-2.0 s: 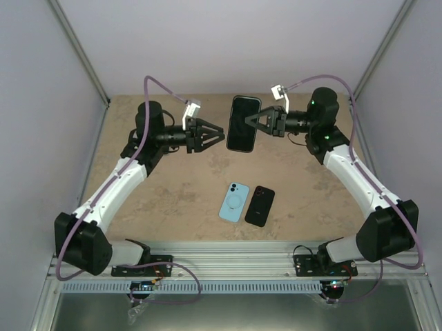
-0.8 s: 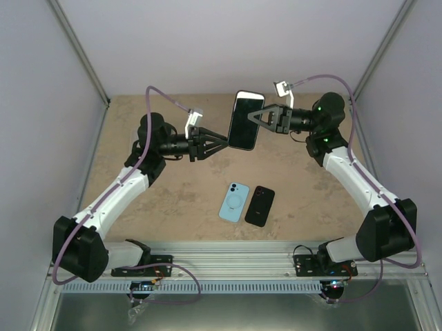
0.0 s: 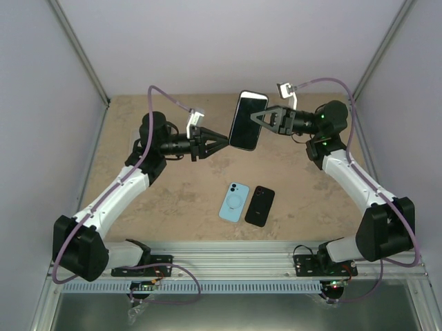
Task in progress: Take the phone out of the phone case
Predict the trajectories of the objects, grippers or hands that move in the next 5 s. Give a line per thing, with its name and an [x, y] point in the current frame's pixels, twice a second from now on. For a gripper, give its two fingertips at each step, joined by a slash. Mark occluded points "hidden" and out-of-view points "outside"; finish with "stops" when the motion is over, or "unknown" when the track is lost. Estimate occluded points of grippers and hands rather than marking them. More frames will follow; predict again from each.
black phone case: [249, 121] [249, 123] [245, 128] [240, 134] [236, 139] [233, 143] [231, 140] [231, 132] [226, 125] stops
dark phone with teal edge: [249, 121] [249, 123] [245, 128] [240, 134] [236, 139] [233, 143] [231, 140] [231, 132] [226, 125] stops
robot's left gripper: [227, 139]/[228, 142] [228, 140]/[229, 142] [229, 142]/[229, 145] [228, 144]/[229, 147] [229, 147]/[229, 151] [228, 149]/[228, 151] [228, 143]/[228, 144] [226, 136]/[226, 137] [220, 129]/[220, 129] stops
robot's right gripper: [251, 116]/[251, 116] [252, 118]/[251, 118] [247, 124]/[246, 123] [241, 130]/[240, 129] [238, 138]/[238, 137] [234, 144]/[234, 143] [235, 145]/[233, 142] [243, 130]/[243, 122] [245, 123]/[252, 106] [233, 138]/[238, 116] [228, 146]/[231, 125]

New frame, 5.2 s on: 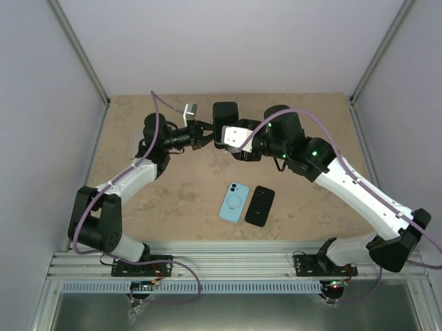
black phone case: [226, 126] [225, 126] [225, 126] [224, 126] [222, 128] [210, 127] [185, 143] [157, 164] [138, 181] [137, 185] [136, 186]
dark phone with teal edge: [226, 125] [225, 124] [225, 123] [224, 123] [221, 122] [219, 124] [219, 127] [218, 130] [218, 132] stops
robot's left gripper: [222, 130]/[222, 129] [222, 130]/[222, 129] [221, 129]/[221, 127] [221, 129]/[221, 128] [219, 134]/[220, 133] [210, 134]/[211, 133] [176, 143]/[177, 143] [144, 168]/[146, 168] [133, 184]/[134, 184] [131, 189]/[132, 188] [128, 189]/[133, 187]
robot's right gripper: [226, 146]/[229, 126] [226, 145]/[229, 128] [226, 139]/[228, 128] [226, 131]/[226, 129] [223, 127]/[223, 125] [220, 129]/[220, 127] [222, 132]/[223, 130] [222, 135]/[222, 133] [221, 137]/[221, 134] [220, 137]/[221, 135] [218, 139]/[218, 137]

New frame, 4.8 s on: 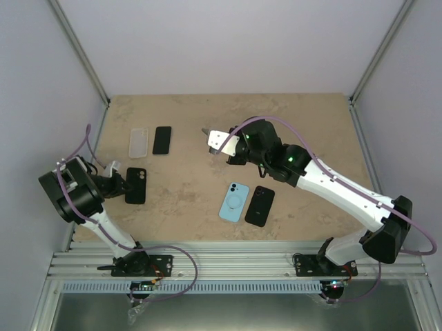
dark phone with teal edge: [216, 134] [214, 132] [212, 118] [210, 105] [203, 104] [201, 107] [200, 110] [200, 112] [193, 119] [177, 143] [164, 169]
robot's left gripper: [130, 190]/[132, 189] [115, 178]/[125, 174] [116, 121]/[129, 118] [148, 99]/[153, 95] [179, 105]/[179, 100] [189, 107]/[188, 104] [193, 110]/[193, 108] [194, 113]/[194, 112] [188, 119]/[188, 119] [173, 143]/[174, 142] [159, 169]/[160, 168]
robot's right gripper: [219, 139]/[219, 136] [219, 136]/[219, 134] [219, 119]/[220, 117] [213, 117]/[214, 116] [203, 121]/[204, 120] [203, 124]/[204, 123] [203, 127]/[203, 127] [202, 131]/[202, 130] [209, 144]/[206, 132] [214, 142]/[215, 124] [216, 139]/[217, 120]

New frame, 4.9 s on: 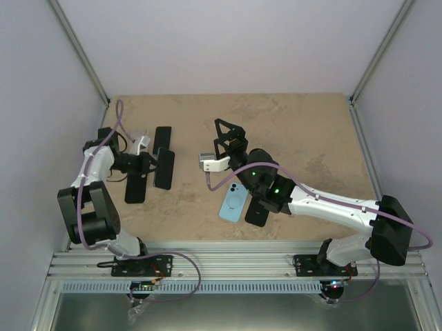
dark phone with teal edge: [164, 168] [162, 179] [160, 183] stops
robot's left gripper: [160, 167]/[161, 166] [158, 176]/[159, 176] [157, 181]/[158, 180] [152, 180]/[156, 177] [143, 169]/[154, 166] [160, 155]/[179, 156] [196, 157]/[218, 162] [220, 187]/[241, 196] [223, 195]/[244, 206] [224, 197]/[246, 208] [227, 194]/[245, 203]
robot's right gripper: [216, 140]/[217, 120] [218, 138]/[220, 118] [218, 137]/[220, 117] [218, 138]/[220, 118] [220, 137]/[223, 115] [240, 129]/[252, 104] [268, 127]/[289, 106] [281, 124]/[308, 107] stops

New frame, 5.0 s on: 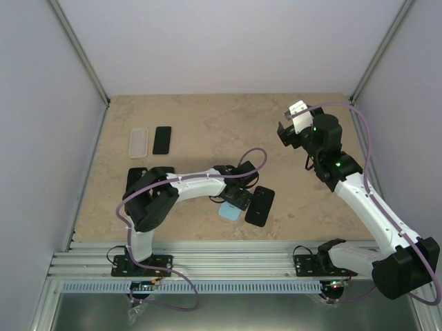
phone in light blue case: [233, 201] [234, 186] [233, 174] [232, 161] [234, 159] [239, 155] [251, 147] [255, 147] [255, 149] hidden hidden
robot's left gripper: [227, 193]/[245, 203] [225, 169]/[244, 176] [223, 156]/[241, 162] [225, 154]/[243, 161] [227, 152]/[245, 159] [229, 149]/[247, 156] [224, 128]/[247, 144] [253, 147]/[265, 168] [252, 159]/[257, 175] [249, 162]/[250, 166] [247, 149]/[249, 152]
robot's right gripper: [280, 123]/[307, 107] [270, 125]/[293, 104] [258, 135]/[277, 115] [249, 136]/[261, 133] [245, 141]/[253, 142] [244, 142]/[245, 142] [262, 133]/[263, 134] [269, 139]/[270, 140] [268, 139]/[269, 141] [269, 140]/[269, 142] [271, 119]/[277, 133]

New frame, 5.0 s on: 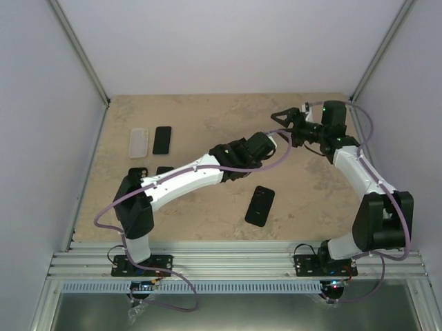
phone in light blue case: hidden [245, 113] [251, 101] [257, 93] [257, 101] [259, 102] [261, 107] [258, 115] stops
robot's left gripper: [246, 148]/[248, 151] [227, 120]/[230, 122] [228, 107]/[230, 107] [239, 108]/[240, 107] [239, 116]/[240, 115] [235, 117]/[239, 115] [230, 124]/[232, 131] [231, 135]/[232, 141] [233, 136]/[234, 141] stops
robot's right gripper: [272, 116]/[278, 131] [281, 102]/[288, 109] [272, 98]/[273, 102] [263, 101]/[262, 105] [263, 99]/[262, 100] [266, 99]/[266, 100] [268, 106]/[268, 105] [264, 113]/[263, 112] stops

